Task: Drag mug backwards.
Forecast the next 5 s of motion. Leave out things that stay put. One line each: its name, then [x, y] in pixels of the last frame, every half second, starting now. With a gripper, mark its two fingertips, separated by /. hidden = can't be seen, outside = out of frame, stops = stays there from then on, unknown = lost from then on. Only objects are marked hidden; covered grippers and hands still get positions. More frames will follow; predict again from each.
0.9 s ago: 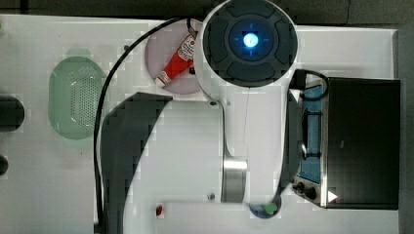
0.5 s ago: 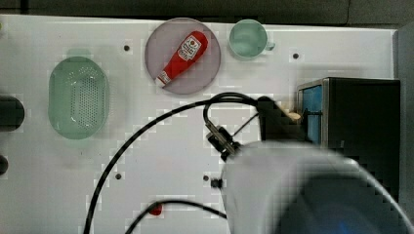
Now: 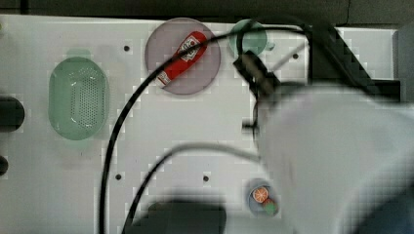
green mug: [249, 39] hidden [249, 39] [249, 39] [249, 39] [246, 43] [244, 66] [242, 99] [241, 127] [240, 142] [239, 155]
gripper: [288, 114]/[252, 68] [257, 71]/[235, 43] [255, 80]/[248, 54] [250, 71]/[247, 44] [248, 72]/[246, 49] [237, 72]/[236, 63] [242, 86]/[242, 79] [244, 115]/[245, 107] [239, 154]/[239, 146] [239, 174]/[239, 166] [239, 182]/[238, 165]

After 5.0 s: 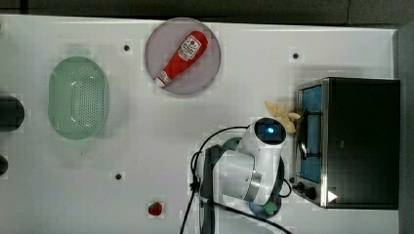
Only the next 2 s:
gripper: [240, 182]/[238, 166] [235, 151]/[228, 117] [216, 161]/[191, 110] [243, 158]/[217, 110] [252, 158]/[231, 117]

